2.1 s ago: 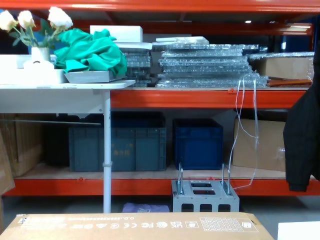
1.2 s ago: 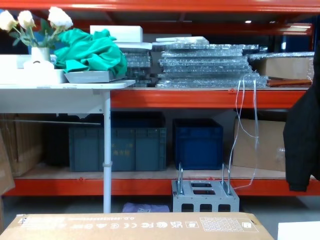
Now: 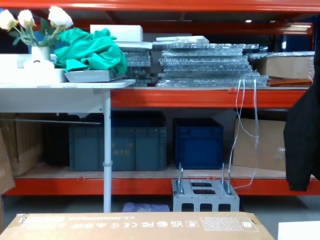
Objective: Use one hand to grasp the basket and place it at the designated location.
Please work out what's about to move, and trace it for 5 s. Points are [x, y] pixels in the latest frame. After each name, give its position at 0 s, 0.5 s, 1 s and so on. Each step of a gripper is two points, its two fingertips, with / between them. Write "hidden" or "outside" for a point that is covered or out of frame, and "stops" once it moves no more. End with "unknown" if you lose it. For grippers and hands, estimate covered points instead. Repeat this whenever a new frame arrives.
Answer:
clear plastic basket with red handle: hidden hidden hidden hidden hidden hidden hidden hidden hidden [310, 124] [299, 128]

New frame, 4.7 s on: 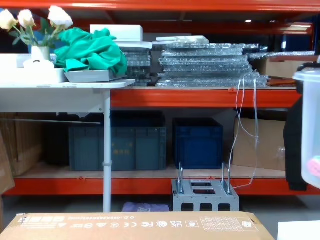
clear plastic basket with red handle: [310, 124] [291, 131] [274, 146] [250, 158] [231, 174] [206, 184] [195, 197] [191, 213] [198, 228] [196, 233] [198, 232]
black two-finger gripper: outside outside outside [313, 90]/[319, 98] [287, 119]/[296, 131] [257, 150]/[264, 163] [237, 182]/[243, 198] [221, 217]/[227, 228] [212, 239]/[220, 239] [209, 239]/[217, 239] [211, 238]/[223, 239]

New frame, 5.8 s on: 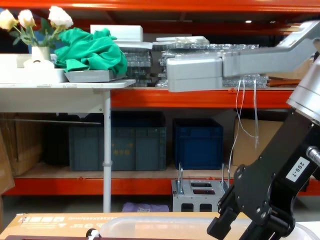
clear plastic basket with red handle: [200, 231] [200, 231] [200, 231] [200, 231] [200, 231] [200, 231] [200, 231] [200, 231] [200, 231] [199, 228] [196, 220]
black two-finger gripper: [214, 235]/[233, 239] [217, 198]/[232, 232] [222, 156]/[238, 196] [227, 140]/[243, 175] [223, 153]/[240, 192] [223, 186]/[239, 222] [225, 218]/[241, 239] [227, 237]/[242, 239] [227, 239]/[237, 239] [231, 235]/[236, 238] [234, 223]/[237, 233]

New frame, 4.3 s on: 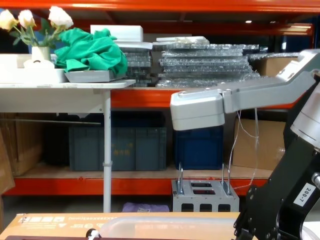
clear plastic basket with red handle: [200, 231] [197, 223] [194, 216] [201, 200] [223, 174] [245, 147] [266, 127] [290, 122] [309, 101] hidden hidden
black two-finger gripper: [229, 239]/[236, 239] [233, 228]/[237, 235] [237, 215]/[237, 230] [248, 187]/[247, 204] [271, 135]/[270, 148] [293, 83]/[292, 92] outside outside outside outside outside

